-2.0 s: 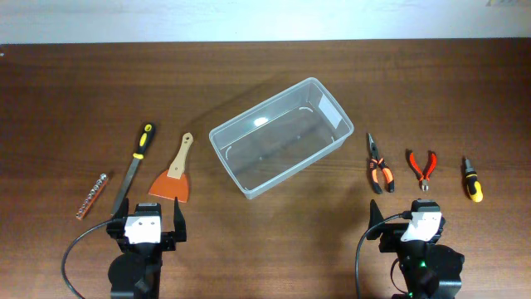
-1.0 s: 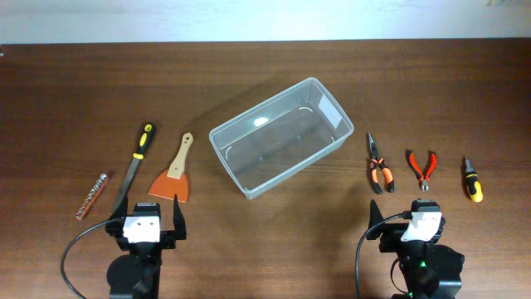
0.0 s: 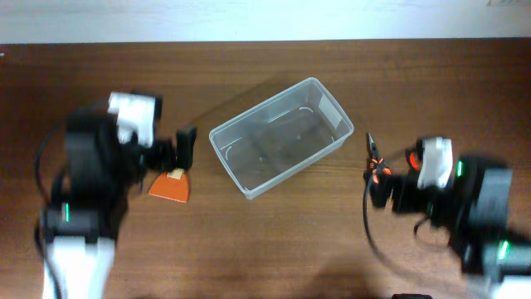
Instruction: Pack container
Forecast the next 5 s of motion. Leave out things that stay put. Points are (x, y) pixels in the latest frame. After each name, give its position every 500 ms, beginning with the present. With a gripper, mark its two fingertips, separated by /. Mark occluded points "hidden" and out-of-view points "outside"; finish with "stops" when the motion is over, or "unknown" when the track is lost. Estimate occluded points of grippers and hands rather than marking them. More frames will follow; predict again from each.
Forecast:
robot's left gripper: (147, 121)/(193, 128) (203, 108)/(209, 109) (265, 170)/(265, 170) (271, 206)/(271, 206) (243, 181)/(243, 181) (211, 168)/(211, 168) (169, 122)/(177, 124) (162, 132)/(172, 135) (168, 154)/(188, 162) (168, 165)/(188, 174) (170, 171)/(188, 179)
robot's right gripper: (367, 174)/(407, 172) (353, 113)/(376, 116) (336, 127)/(339, 127) (334, 131)/(335, 131) (336, 146)/(336, 146) (321, 153)/(321, 153) (366, 103)/(366, 103) (417, 97)/(448, 102) (450, 135)/(509, 152) (448, 145)/(507, 163) (447, 146)/(506, 163)

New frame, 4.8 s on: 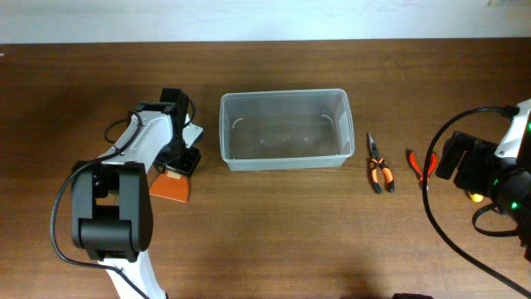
orange scraper with wooden handle: (174, 169) (171, 143) (168, 118) (217, 121) (279, 131) (264, 136) stops
robot's left gripper: (169, 167)/(189, 175) (178, 172)/(180, 173) (167, 121)/(174, 124) (265, 76)/(271, 84) (278, 122)/(280, 130) (260, 110)/(268, 143) (215, 88)/(236, 128) (120, 122)/(157, 127) (133, 143)/(161, 149) (144, 149)/(150, 150) (141, 145)/(146, 146)
robot's right gripper: (447, 145)/(506, 163) (447, 146)/(506, 164) (447, 147)/(505, 165) (446, 151)/(504, 169) (444, 159)/(503, 176) (444, 160)/(502, 177) (444, 160)/(502, 178) (442, 159)/(501, 176) (438, 155)/(495, 172) stops

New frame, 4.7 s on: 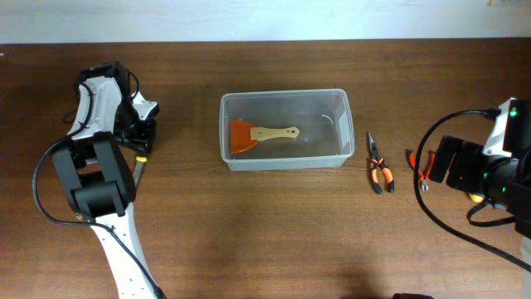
metal file with black and yellow handle: (138, 170) hidden hidden hidden (314, 140) (314, 140) (314, 140) hidden (312, 140) hidden hidden
robot's left gripper: (144, 151)/(150, 152) (136, 109)/(142, 110) (229, 55)/(235, 60) (300, 98)/(302, 104) (287, 132)/(287, 132) (313, 104)/(320, 130) (342, 116)/(343, 146) (354, 128)/(351, 156) (341, 124)/(340, 146) (329, 134)/(329, 138) (305, 125)/(308, 141)
robot's right gripper: (437, 155)/(494, 172) (438, 155)/(494, 172) (437, 155)/(494, 172) (437, 155)/(494, 172) (436, 155)/(493, 171) (436, 155)/(492, 171) (435, 155)/(492, 171) (435, 159)/(491, 175) (434, 165)/(491, 181) stops

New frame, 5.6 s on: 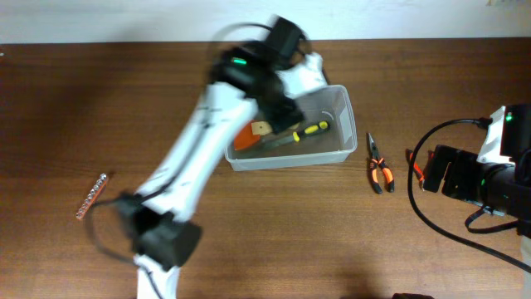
orange rail of metal sockets: (92, 196) (92, 196) (92, 196) (92, 196) (92, 196) (92, 196) (94, 197) (103, 194) (163, 147) hidden hidden
robot's left gripper: (278, 83)/(296, 121) (124, 117)/(162, 133) (88, 165)/(120, 175) (98, 176)/(124, 188) (91, 180)/(113, 190) (96, 179)/(112, 185) (99, 182)/(115, 188) (108, 182)/(110, 183) (159, 112)/(161, 115) (277, 94)/(277, 98) (288, 140)/(288, 144)
robot's right gripper: (429, 167)/(485, 182) (429, 166)/(485, 182) (421, 162)/(474, 177) (419, 161)/(472, 175) (419, 161)/(472, 175) (420, 161)/(472, 176) (420, 161)/(472, 176) (420, 162)/(472, 176) (420, 162)/(472, 176) (419, 164)/(472, 178) (419, 168)/(472, 182)

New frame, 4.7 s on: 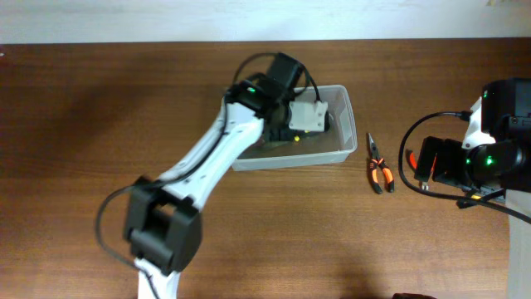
robot's left gripper: (292, 121)/(292, 124) (287, 128)/(289, 156) (262, 59)/(280, 99) (94, 71)/(142, 78) (61, 87)/(109, 82) stops
robot's right gripper: (419, 165)/(472, 180) (419, 166)/(472, 180) (415, 147)/(466, 160) (388, 167)/(421, 172) (381, 174)/(407, 175) (378, 182)/(396, 182) (372, 179)/(392, 180) (377, 175)/(397, 177) (380, 177)/(401, 182) (376, 177)/(395, 189) (374, 172)/(389, 184)

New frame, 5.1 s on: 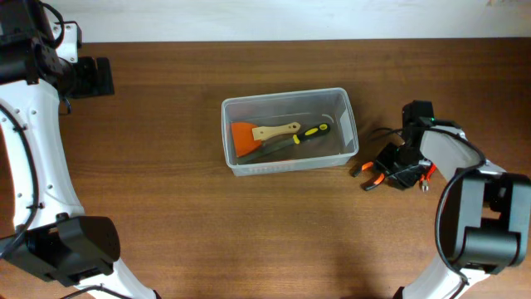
orange and black long-nose pliers: (382, 171) (403, 171) (370, 149) (325, 122) (308, 127) (303, 149) (303, 157) stops
small red cutting pliers: (422, 169) (443, 189) hidden hidden (447, 193) hidden hidden (447, 193) stops
robot's right gripper: (376, 174)/(389, 184) (390, 181)/(391, 181) (424, 139)/(425, 140) (337, 121)/(337, 121) (313, 122)/(313, 122) (315, 145)/(314, 145) (319, 157)/(319, 122) (347, 96)/(388, 78) (426, 156)/(456, 185) (426, 167)/(450, 197) (433, 164)/(452, 192)

